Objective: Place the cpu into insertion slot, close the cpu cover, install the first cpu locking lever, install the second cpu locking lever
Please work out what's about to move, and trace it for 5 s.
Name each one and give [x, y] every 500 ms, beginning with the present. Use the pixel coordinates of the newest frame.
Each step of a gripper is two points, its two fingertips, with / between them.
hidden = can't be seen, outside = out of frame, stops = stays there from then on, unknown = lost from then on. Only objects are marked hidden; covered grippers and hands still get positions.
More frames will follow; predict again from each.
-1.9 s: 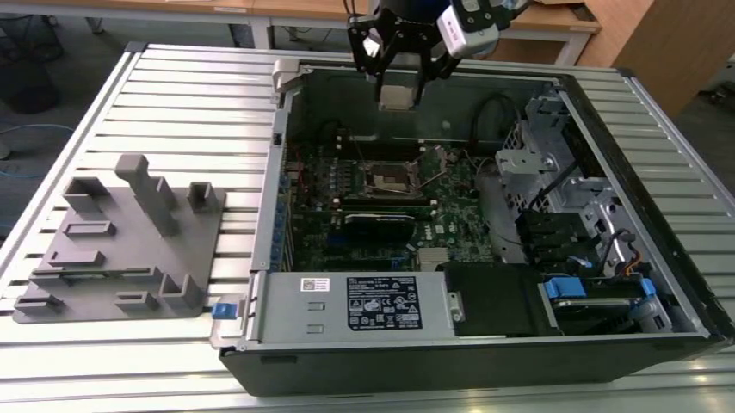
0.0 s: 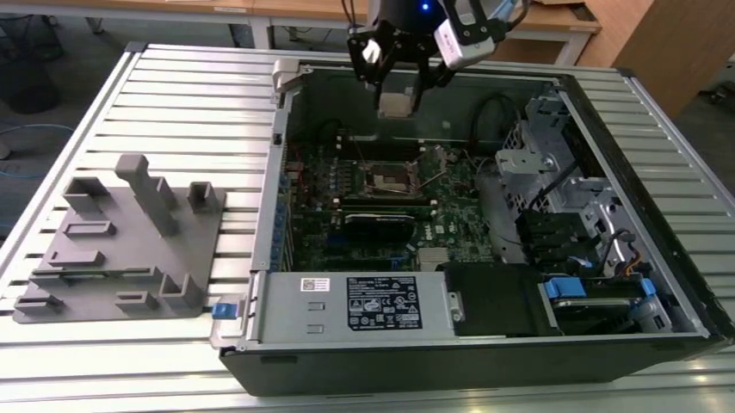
square silver CPU: [395, 106] [395, 107] [395, 109] [394, 111] [394, 112] [394, 113] [393, 116] [393, 118] stops

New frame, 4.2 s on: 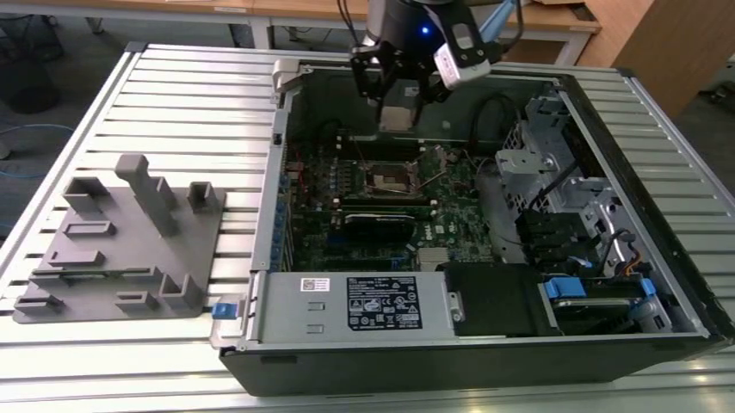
square silver CPU: [396, 119] [397, 121] [397, 122] [397, 123] [398, 124] [399, 128] [399, 130] [398, 132] stops
gripper: [409, 136]/[379, 135] [411, 137]/[381, 136] [411, 139]/[381, 138] [411, 139]/[381, 138] [411, 140]/[381, 140] [412, 143]/[382, 143] [412, 144]/[382, 144] [411, 146]/[382, 145] stops

